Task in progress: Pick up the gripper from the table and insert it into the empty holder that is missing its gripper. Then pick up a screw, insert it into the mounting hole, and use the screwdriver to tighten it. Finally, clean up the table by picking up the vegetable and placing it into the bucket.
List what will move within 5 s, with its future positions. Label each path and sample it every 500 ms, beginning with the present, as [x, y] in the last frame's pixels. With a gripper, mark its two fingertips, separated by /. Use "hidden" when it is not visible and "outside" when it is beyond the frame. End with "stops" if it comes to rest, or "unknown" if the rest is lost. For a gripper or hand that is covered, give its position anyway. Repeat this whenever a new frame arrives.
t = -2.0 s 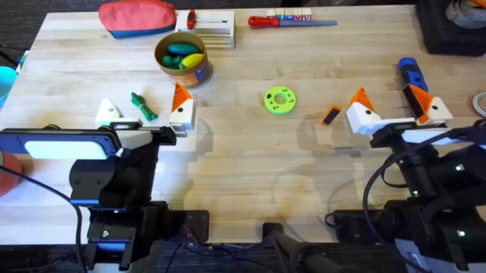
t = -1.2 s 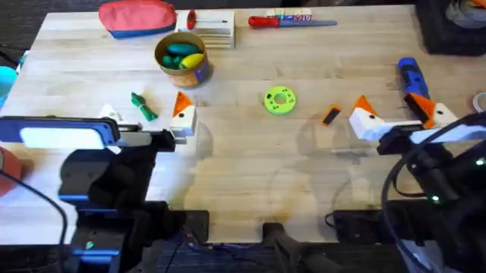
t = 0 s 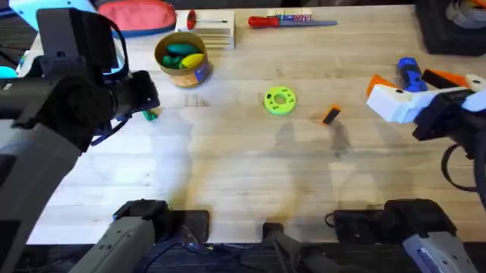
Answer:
robot's left gripper: [145, 91]/[145, 91] [220, 65]/[260, 88] [268, 55]/[309, 91] [268, 56]/[307, 94] [251, 93]/[284, 131] [244, 107]/[276, 145] [248, 117]/[276, 154] [248, 117]/[276, 154] [249, 118]/[277, 153] [249, 122]/[278, 151] [249, 123]/[278, 150]
robot's right gripper: [376, 79]/[424, 73] [376, 80]/[423, 74] [376, 80]/[423, 74] [376, 80]/[423, 74] [376, 80]/[423, 74] [376, 80]/[423, 74] [376, 80]/[423, 74] [376, 80]/[423, 74] [376, 80]/[423, 74] [373, 86]/[419, 81] [365, 91]/[407, 90]

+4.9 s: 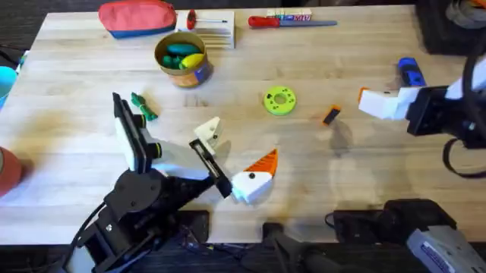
orange gripper finger with black pad: [331, 115] [331, 115] [331, 115] [331, 115] [330, 114] [349, 87] [306, 85] [277, 96] [259, 115] [246, 121] [236, 122]
robot's right gripper: [365, 92]/[408, 89] [348, 94]/[389, 101] [326, 96]/[363, 109] [326, 107]/[345, 114] [337, 109]/[337, 109] [360, 85]/[360, 85] [325, 78]/[325, 78] [289, 93]/[289, 93] [273, 111]/[273, 111] [262, 115]/[262, 115] [249, 117]/[249, 117]

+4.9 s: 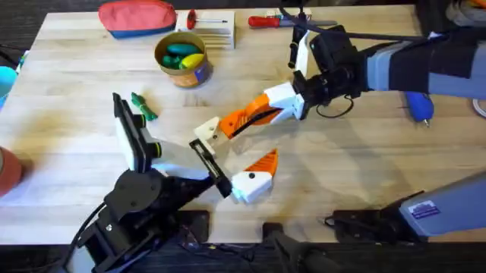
orange gripper finger with black pad: [237, 122] [232, 122] [225, 128] stops
robot's right gripper: [250, 117]/[250, 117] [245, 116]/[245, 116] [232, 125]/[232, 125] [226, 126]/[226, 126] [221, 116]/[237, 131] [232, 100]/[248, 113] [255, 82]/[281, 75] [268, 90]/[286, 77] [264, 94]/[271, 88] stops

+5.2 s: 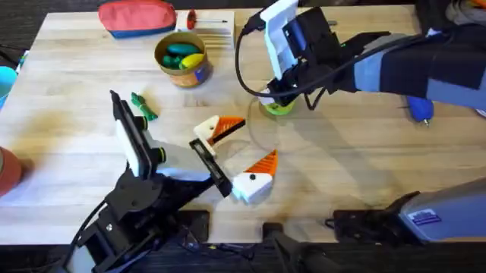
robot's right gripper: [265, 94]/[272, 88] [263, 97]/[270, 91] [267, 94]/[267, 94] [269, 82]/[269, 82] [274, 67]/[274, 67] [234, 87]/[234, 87] [218, 101]/[218, 101] [211, 113]/[211, 113] [211, 118]/[211, 118] [208, 124]/[208, 124] [203, 131]/[224, 93]

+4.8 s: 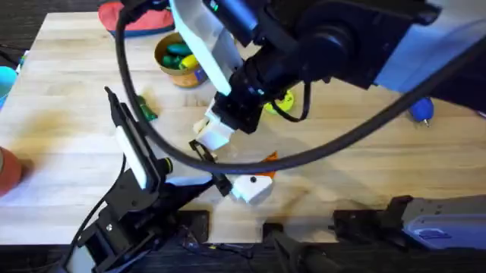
orange gripper finger with black pad: hidden [225, 126] [225, 127] [227, 129] [236, 138] [240, 141] stops
small black screw: hidden [212, 126] [212, 126] [214, 129] [222, 139] [225, 143] stops
robot's left gripper: [248, 120]/[278, 152] [248, 120]/[278, 152] [248, 120]/[278, 152] [253, 125]/[272, 146] [262, 135]/[262, 135] stops
robot's right gripper: [203, 134]/[214, 111] [243, 92]/[270, 57] [350, 110]/[381, 64] [337, 150]/[354, 100] [335, 146]/[353, 95] [339, 69]/[378, 50] [413, 58]/[463, 55] [421, 67]/[468, 59] [403, 74]/[440, 67] [396, 76]/[431, 70] [399, 78]/[421, 75]

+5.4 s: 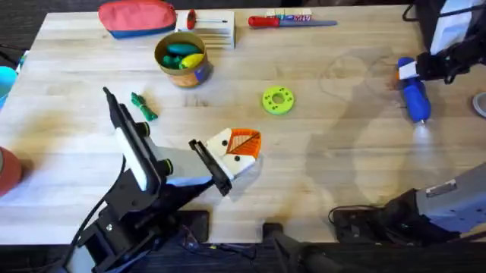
blue electric screwdriver: [414, 90] [412, 88] [416, 71] [388, 56] [359, 40] [331, 24] [261, 39] [221, 54] [213, 63] [215, 66] [216, 67]
robot's right gripper: [408, 77]/[414, 76] [412, 74]/[414, 74] [422, 55]/[423, 54] outside outside outside outside [210, 16]/[210, 16] [204, 34]/[204, 34] [205, 42]/[205, 42] [206, 48]/[206, 48]

